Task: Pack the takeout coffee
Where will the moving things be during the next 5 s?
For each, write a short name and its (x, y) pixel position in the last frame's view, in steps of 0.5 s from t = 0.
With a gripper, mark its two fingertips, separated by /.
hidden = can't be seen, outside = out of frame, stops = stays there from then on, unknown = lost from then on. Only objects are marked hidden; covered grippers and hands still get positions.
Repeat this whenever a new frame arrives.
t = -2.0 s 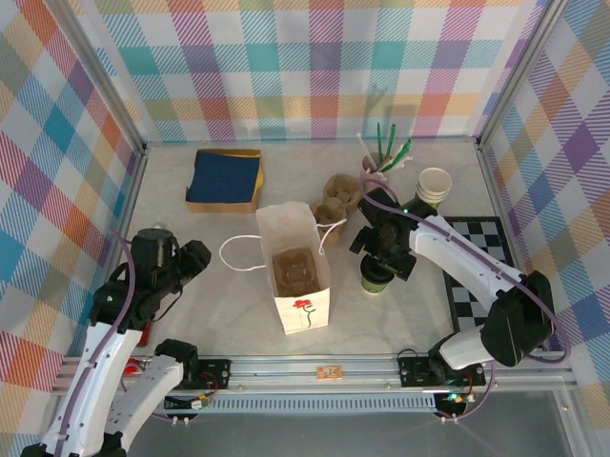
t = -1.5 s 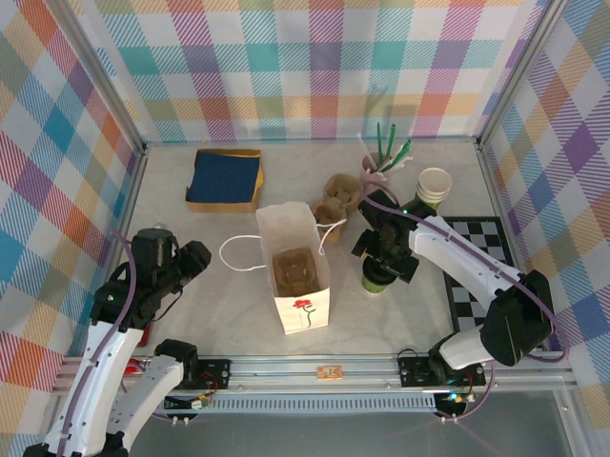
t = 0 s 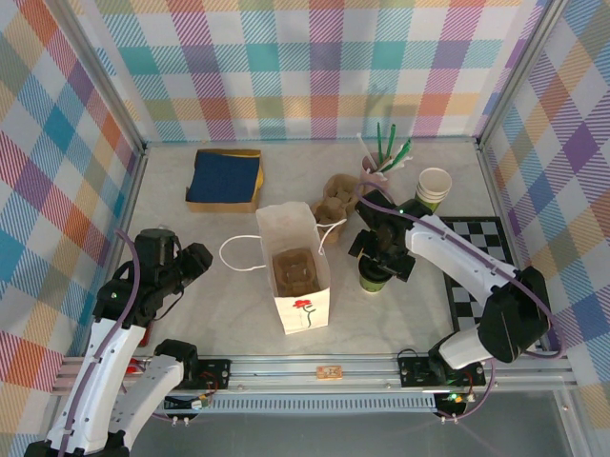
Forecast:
green coffee cup with black lid: (375, 273) (373, 273) (374, 274) (374, 274) (375, 274) (375, 275) (375, 275) (378, 261) (382, 247) (376, 234) (336, 233)
robot's left gripper: (190, 265)/(205, 254) (191, 265)/(205, 254) (191, 265)/(204, 254) (191, 267)/(204, 256) (191, 267)/(204, 258) (191, 268)/(203, 258) (191, 268)/(203, 259) (186, 264)/(199, 256) (179, 244)/(192, 237) (195, 221)/(208, 214) (194, 220)/(208, 213)
robot's right gripper: (360, 257)/(393, 273) (358, 258)/(391, 273) (359, 264)/(391, 279) (358, 266)/(389, 282) (360, 267)/(390, 283) (360, 269)/(386, 283) (360, 269)/(386, 283) (361, 270)/(389, 279) (364, 249)/(396, 252) (354, 233)/(387, 228) (315, 231)/(346, 218)

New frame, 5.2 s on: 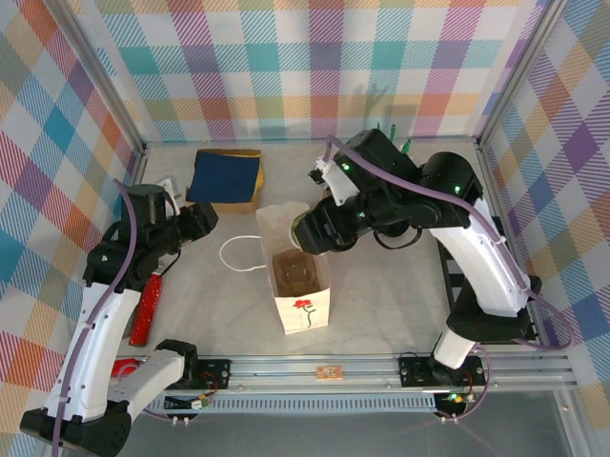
green coffee cup with black lid: (319, 232) (304, 240) (301, 247) (300, 253) (299, 258) (297, 256) (297, 256) (297, 259) (296, 260) (295, 261) (299, 270)
robot's left gripper: (196, 218)/(211, 211) (219, 210)/(235, 203) (238, 221)/(254, 217) (249, 234)/(257, 233) (250, 240)/(252, 239) (250, 243)/(250, 243) (250, 245)/(250, 245) stops
robot's right gripper: (302, 238)/(332, 222) (279, 246)/(310, 231) (276, 255)/(309, 241) (280, 264)/(312, 249) (280, 266)/(312, 252) (278, 263)/(311, 249) (276, 263)/(308, 248) (284, 269)/(316, 253) (286, 269)/(317, 253) (275, 268)/(306, 251) (283, 278)/(314, 261)

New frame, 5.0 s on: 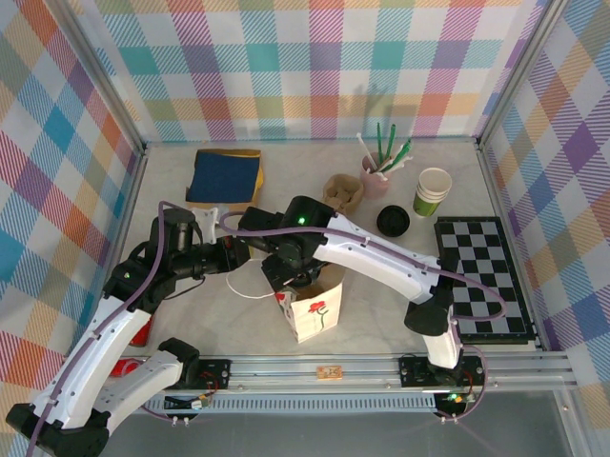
green coffee cup with black lid: (299, 270) (301, 267) (304, 271) (308, 272) (310, 273) (312, 274) (313, 274) (316, 277) (322, 282) stops
white paper bag with rose print: (300, 276) (301, 279) (304, 280) (307, 281) (309, 281) (311, 281) (311, 281) (313, 281) (315, 282) (313, 278) (313, 278)
brown pulp cup carrier: (300, 282) (303, 285) (305, 287) (307, 289) (308, 289) (309, 290) (309, 290) (310, 291) (313, 292) (313, 288) (312, 287)
robot's left gripper: (252, 249)/(253, 249) (250, 248)/(250, 248) (244, 244)/(248, 244) (239, 229)/(255, 228) (255, 212)/(272, 215) (264, 220)/(278, 224) (270, 223)/(283, 228) (275, 229)/(282, 231) (277, 229)/(278, 229) (275, 224)/(275, 224) (270, 227)/(271, 227)
robot's right gripper: (283, 279)/(314, 261) (283, 274)/(315, 257) (289, 281)/(320, 264) (293, 282)/(324, 264) (295, 283)/(326, 265) (298, 284)/(329, 266) (298, 284)/(329, 266) (303, 287)/(333, 269) (311, 292)/(342, 275) stops

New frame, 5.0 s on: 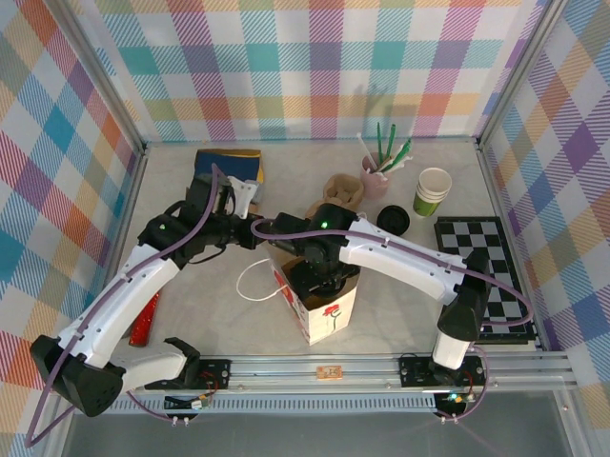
robot's left gripper: (271, 228)/(271, 228) (263, 225)/(273, 227) (256, 222)/(273, 225) (251, 220)/(271, 224) (262, 220)/(281, 225) (274, 223)/(277, 224) stops

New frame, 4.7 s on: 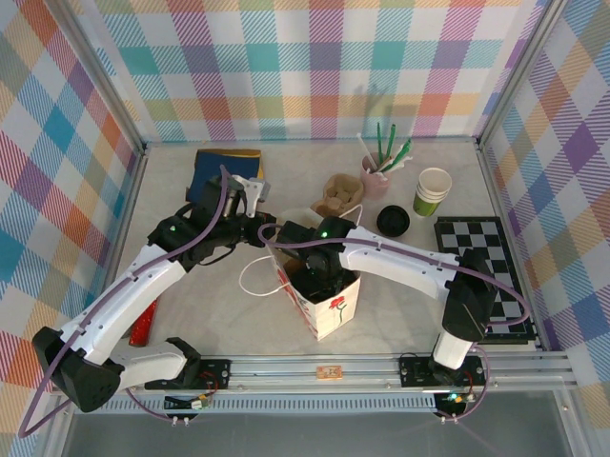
robot's right gripper: (308, 296)/(337, 283) (309, 298)/(338, 286) (310, 302)/(339, 291) (310, 303)/(339, 291) (310, 304)/(339, 293) stops

